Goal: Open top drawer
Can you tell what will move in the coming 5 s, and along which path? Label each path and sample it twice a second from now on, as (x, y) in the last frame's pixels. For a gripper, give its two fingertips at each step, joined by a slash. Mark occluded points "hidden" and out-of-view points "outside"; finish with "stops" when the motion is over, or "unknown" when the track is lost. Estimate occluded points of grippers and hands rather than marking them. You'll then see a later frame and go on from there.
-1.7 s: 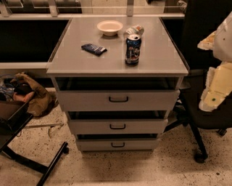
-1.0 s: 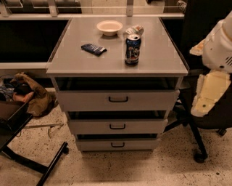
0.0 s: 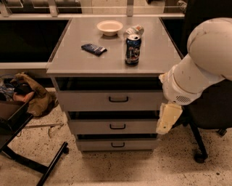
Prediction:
robot gripper: (159, 77)/(161, 132) (155, 80)/(155, 133) (151, 83)/(149, 134) (147, 86)/(144, 135) (142, 88)/(140, 135) (140, 89)/(137, 134) (137, 88)/(134, 133) (133, 89)/(130, 131) (132, 90)/(128, 131) (130, 88)/(126, 129) (125, 81)/(121, 122)

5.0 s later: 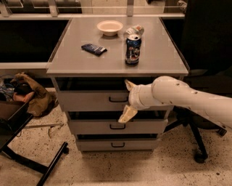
robot gripper: (125, 81)/(121, 122) (121, 81)/(118, 121) (117, 82)/(115, 120) (115, 83)/(114, 120) (116, 85)/(117, 122) (117, 87)/(119, 124) (117, 88)/(119, 124) (116, 88)/(118, 124) (114, 88)/(115, 125) (113, 89)/(114, 125) (113, 90)/(113, 126)

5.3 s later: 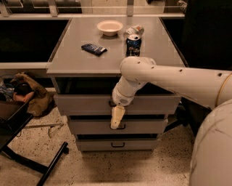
grey drawer with black handle: (118, 98) (118, 99) (118, 101) (118, 103) (118, 104) (119, 109) (119, 109) (119, 115) (119, 117) (119, 118) (119, 122)
robot gripper: (113, 91)/(114, 128) (113, 93)/(114, 131) (113, 97)/(115, 135) (113, 100)/(115, 138) (112, 102)/(115, 142) (116, 111)/(120, 154) (116, 112)/(120, 155) (119, 120)/(124, 166) (121, 122)/(125, 170) (121, 130)/(128, 177) (128, 139)/(139, 185)

